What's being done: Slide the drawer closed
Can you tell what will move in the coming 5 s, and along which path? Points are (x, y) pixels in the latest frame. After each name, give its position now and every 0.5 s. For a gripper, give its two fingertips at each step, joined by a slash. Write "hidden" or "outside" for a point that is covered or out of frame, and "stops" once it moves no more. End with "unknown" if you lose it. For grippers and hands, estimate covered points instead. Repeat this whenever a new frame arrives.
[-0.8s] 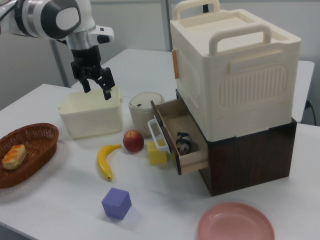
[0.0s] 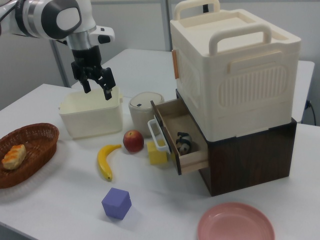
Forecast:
wooden drawer with white handle: (190, 133) (190, 133) (190, 133) (190, 133) (190, 133) (190, 133) (190, 133) (190, 133) (191, 132) (196, 131) (202, 129)
toy panda: (184, 143) (184, 143) (184, 143) (184, 143) (184, 143) (184, 143) (184, 143) (184, 143) (185, 143) (190, 142) (196, 140)
gripper: (108, 99)/(89, 93) (108, 99)/(88, 94) (108, 100)/(88, 95) (109, 105)/(89, 100) (120, 118)/(98, 116) (121, 126)/(113, 125) (120, 124)/(120, 124) (138, 133)/(137, 133) (146, 137)/(145, 137) (151, 137)/(151, 137) (161, 135)/(160, 135)

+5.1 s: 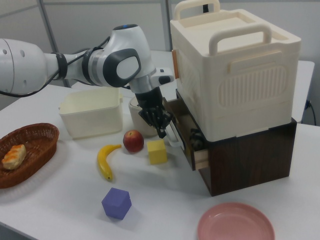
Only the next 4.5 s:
wooden drawer with white handle: (203, 129) (211, 127) (214, 126) (216, 126) (217, 125) stops
gripper: (163, 137)/(163, 136) (173, 137)/(172, 137) (177, 139)/(176, 139) (179, 140)/(179, 140) (181, 141)/(181, 141) (182, 140)/(182, 140) (157, 127)/(157, 127) (118, 114)/(117, 114) (106, 102)/(104, 102) (107, 103)/(89, 99)

